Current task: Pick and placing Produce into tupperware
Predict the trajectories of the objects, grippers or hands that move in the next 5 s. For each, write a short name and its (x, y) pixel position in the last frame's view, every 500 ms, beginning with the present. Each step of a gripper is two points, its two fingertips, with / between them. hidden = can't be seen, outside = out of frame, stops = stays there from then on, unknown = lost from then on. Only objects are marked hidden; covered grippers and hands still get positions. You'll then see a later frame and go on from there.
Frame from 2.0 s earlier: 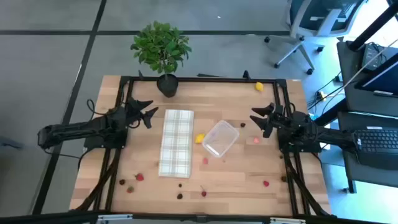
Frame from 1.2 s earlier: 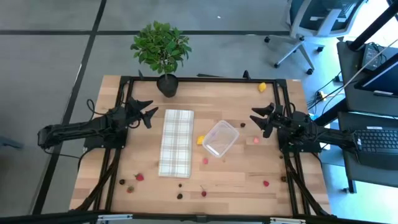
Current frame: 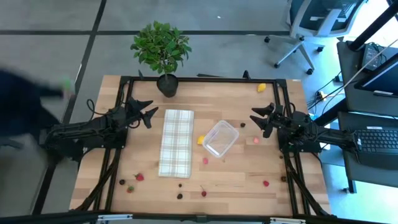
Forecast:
robot's right gripper: (250, 116)/(252, 109) (250, 116)/(252, 109) (250, 115)/(252, 108) (252, 114)/(253, 107) (254, 112)/(255, 103) (242, 112)/(247, 101) (245, 120)/(247, 109) (243, 125)/(242, 114) (243, 126)/(242, 116) (248, 131)/(246, 122) (246, 128)/(246, 123)

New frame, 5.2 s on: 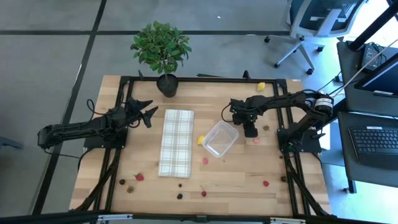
robot's right gripper: (246, 127)/(246, 124) (243, 115)/(244, 112) (221, 132)/(221, 128) (221, 141)/(220, 137) (221, 142)/(220, 136) (226, 141)/(225, 134) (245, 133)/(247, 126) (255, 138)/(261, 132) (255, 142)/(263, 134) (255, 144)/(262, 136) (256, 143)/(260, 138)

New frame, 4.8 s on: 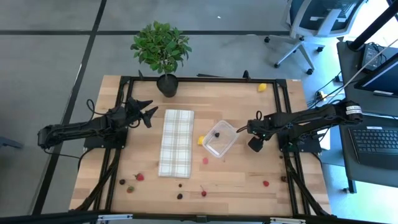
robot's right gripper: (255, 144)/(260, 137) (256, 143)/(259, 140) (234, 131)/(236, 129) (222, 133)/(223, 130) (218, 138)/(219, 135) (220, 141)/(222, 135) (244, 128)/(246, 120) (262, 132)/(264, 124) (261, 132)/(264, 126) (260, 126)/(267, 123) (259, 128)/(265, 126)

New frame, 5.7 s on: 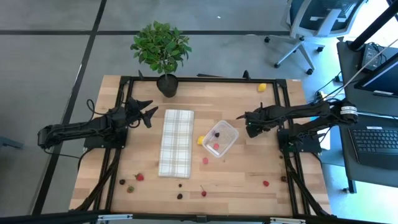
robot's right gripper: (259, 129)/(265, 126) (261, 128)/(263, 127) (262, 127)/(262, 127) (238, 116)/(238, 116) (219, 126)/(219, 126) (219, 137)/(219, 137) (219, 138)/(219, 137) (219, 142)/(221, 139) (246, 146)/(250, 133) (251, 152)/(254, 138) (261, 171)/(268, 158)

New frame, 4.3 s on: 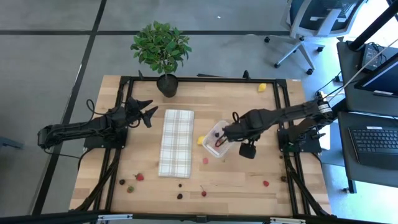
robot's right gripper: (249, 146)/(253, 133) (256, 163)/(261, 150) (264, 186)/(270, 174) (263, 190)/(270, 179) (264, 188)/(269, 180) (266, 184)/(268, 181) (246, 168)/(247, 165) (225, 133)/(226, 130) (221, 133)/(222, 130) stops

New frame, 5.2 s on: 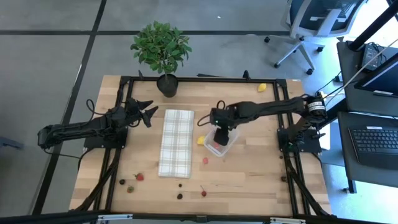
clear plastic container: (221, 139) (221, 138) (221, 137) (222, 131) (222, 118) (222, 106) stops
blackberry: hidden hidden hidden (218, 128) (216, 117) (215, 106) stops
pink raspberry: (216, 146) hidden hidden hidden hidden hidden (221, 113) stops
dark red berry: hidden hidden hidden (223, 133) (222, 120) (221, 108) stops
red raspberry: hidden hidden (223, 131) (222, 125) (220, 113) (217, 101) stops
robot's right gripper: (217, 132)/(220, 125) (209, 159)/(208, 152) (212, 163)/(212, 161) (222, 154)/(223, 154) (226, 136)/(226, 136) (230, 121)/(230, 121) (232, 135)/(232, 134) (240, 111)/(241, 110) (243, 105)/(247, 101) (241, 109)/(248, 100) (240, 107)/(248, 99)

